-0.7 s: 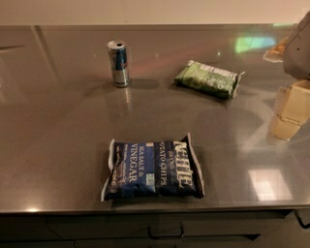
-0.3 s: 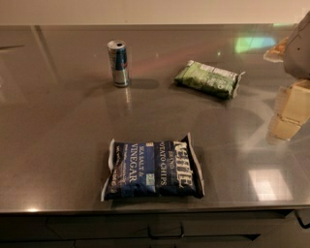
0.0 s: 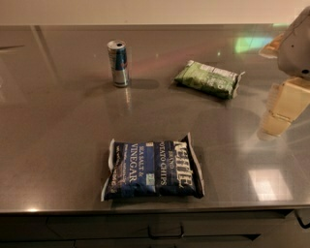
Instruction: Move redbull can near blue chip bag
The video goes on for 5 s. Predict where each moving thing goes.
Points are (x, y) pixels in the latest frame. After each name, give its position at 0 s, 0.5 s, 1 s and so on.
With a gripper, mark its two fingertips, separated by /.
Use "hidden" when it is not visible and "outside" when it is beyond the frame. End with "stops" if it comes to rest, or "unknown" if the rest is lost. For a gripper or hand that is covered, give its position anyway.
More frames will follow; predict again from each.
robot gripper: (263, 137)/(260, 53) (233, 123)/(234, 44) (204, 106)/(210, 35) (177, 90)/(190, 28) (157, 77)/(177, 25) (141, 73)/(161, 27) (127, 70)/(145, 31) (117, 69)/(134, 32) (110, 69)/(125, 34) (106, 68)/(117, 39) (106, 65)/(109, 51)

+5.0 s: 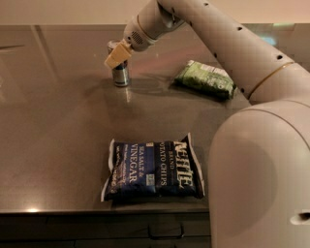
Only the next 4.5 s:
Red Bull can: (119, 64) (122, 62) (129, 60) (140, 67) (150, 81) (154, 93) (155, 101) (156, 106) (157, 110) (158, 112)
robot gripper: (106, 65)/(109, 51) (109, 61)/(111, 48) (115, 57)/(117, 45) (126, 65)/(127, 51) (136, 79)/(137, 63) (141, 92)/(141, 77) (143, 101)/(142, 85) (144, 107)/(142, 92) (145, 112)/(142, 94) (152, 123)/(146, 85)

